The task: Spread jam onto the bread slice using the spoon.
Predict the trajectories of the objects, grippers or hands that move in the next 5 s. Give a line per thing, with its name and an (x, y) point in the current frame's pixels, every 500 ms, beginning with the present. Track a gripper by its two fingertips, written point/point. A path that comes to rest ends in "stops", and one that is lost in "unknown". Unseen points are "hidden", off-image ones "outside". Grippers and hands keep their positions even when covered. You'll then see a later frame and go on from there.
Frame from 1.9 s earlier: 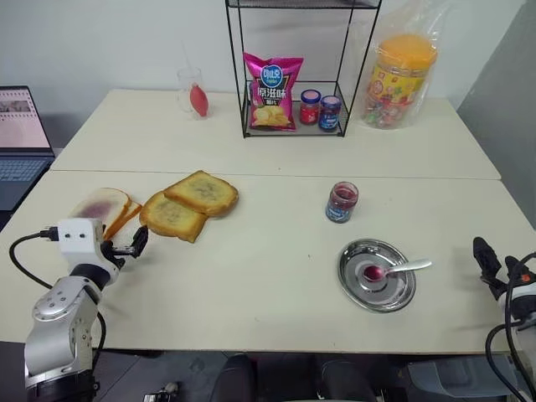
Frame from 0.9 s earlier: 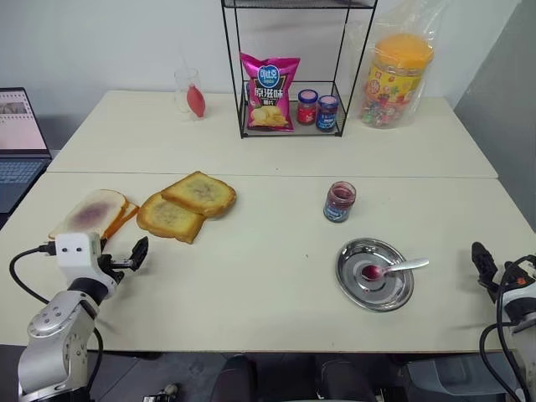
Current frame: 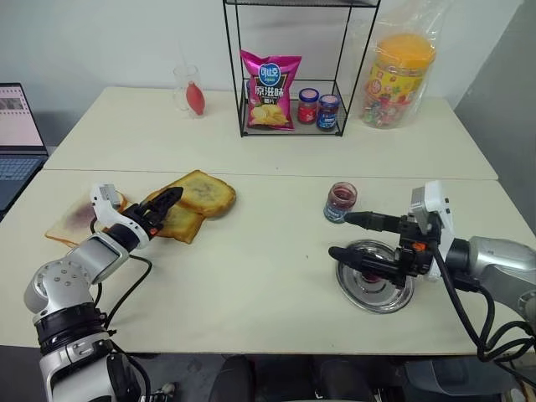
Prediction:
toasted bread slice: (199, 193) (202, 192) (205, 191) (207, 190) (227, 179) (263, 245) (257, 253) (257, 256) (254, 258) stops
left gripper: (183, 188)/(176, 196) (193, 183)/(181, 203) (199, 183)/(187, 203) (202, 189)/(195, 200) (219, 177)/(216, 182) (252, 241)/(248, 241) (244, 250)/(237, 240) (237, 242)/(229, 217) (279, 241)/(278, 203) (308, 254)/(312, 210) (304, 261)/(307, 219)
right gripper: (328, 250)/(344, 217) (323, 240)/(340, 207) (323, 240)/(342, 209) (324, 239)/(343, 209) (331, 237)/(349, 207) (328, 243)/(347, 213) (326, 245)/(346, 217) (353, 243)/(378, 224) (413, 250)/(426, 244) (425, 255)/(428, 250) (408, 249)/(409, 238)

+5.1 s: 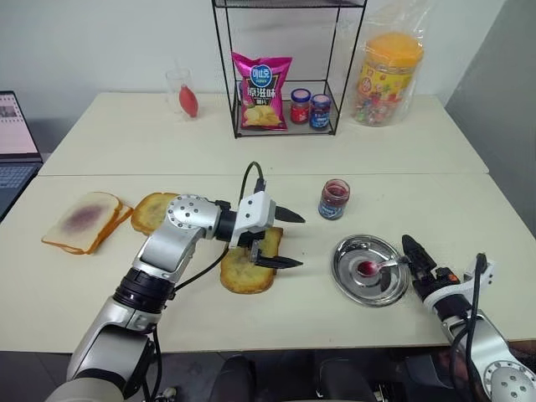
metal spoon: (389, 265) (389, 263) (388, 220) (370, 171) (354, 170) (349, 173) (345, 180) (343, 183) (348, 179) (353, 177) (358, 173)
left gripper: (303, 263)/(306, 221) (303, 263)/(305, 221) (296, 250)/(295, 211) (299, 224)/(286, 190) stops
right gripper: (405, 248)/(405, 235) (408, 248)/(410, 240) (409, 196)/(411, 189) (385, 143)/(388, 136) (360, 143)/(361, 137) (352, 147)/(352, 142) (347, 158)/(347, 152) (347, 162)/(348, 157) (362, 158)/(363, 152) (368, 156)/(371, 150) (377, 151)/(379, 144)

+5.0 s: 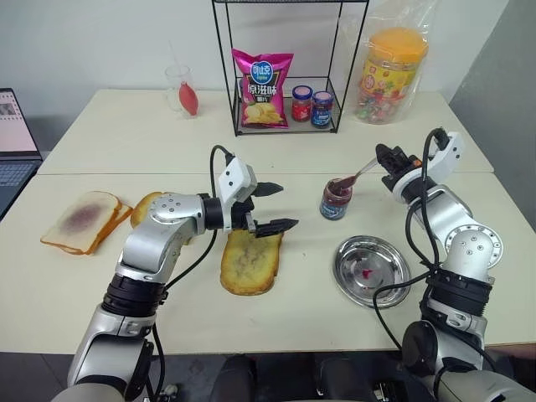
metal spoon: (358, 173) (358, 173) (356, 166) (283, 187) (259, 221) (250, 232) (244, 232) (242, 230) (240, 232) (234, 235) (237, 242)
left gripper: (299, 221)/(284, 188) (300, 221)/(286, 188) (293, 220)/(281, 184) (254, 251)/(246, 212) (226, 289)/(213, 251) (223, 293)/(209, 256) (222, 291)/(208, 255) (221, 291)/(207, 255) (222, 291)/(208, 256) (221, 294)/(207, 258) (222, 301)/(207, 265)
right gripper: (377, 151)/(379, 144) (379, 149)/(381, 142) (379, 148)/(383, 141) (299, 159)/(300, 153) (260, 193)/(258, 188) (244, 207)/(243, 202) (237, 206)/(235, 201) (232, 203)/(230, 198) (230, 204)/(228, 199) (229, 203)/(227, 198) (234, 212)/(233, 207)

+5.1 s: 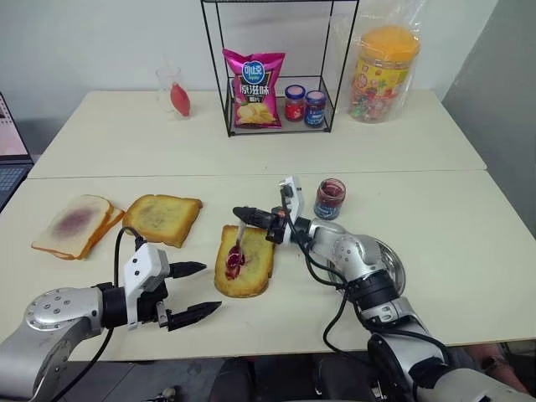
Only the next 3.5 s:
metal spoon: (238, 244) (246, 219) (241, 245) (249, 231) (283, 217) (361, 228) (396, 246) (395, 258)
left gripper: (222, 302)/(207, 266) (223, 296)/(208, 259) (223, 295)/(208, 259) (217, 293)/(204, 257) (227, 277)/(223, 236) (272, 272)/(278, 228) (301, 277)/(309, 235) (309, 281)/(316, 240)
right gripper: (235, 214)/(234, 209) (245, 188)/(244, 183) (240, 216)/(238, 211) (247, 201)/(245, 196) (285, 187)/(284, 181) (374, 204)/(375, 197) (415, 226)/(417, 219) (413, 237)/(415, 225)

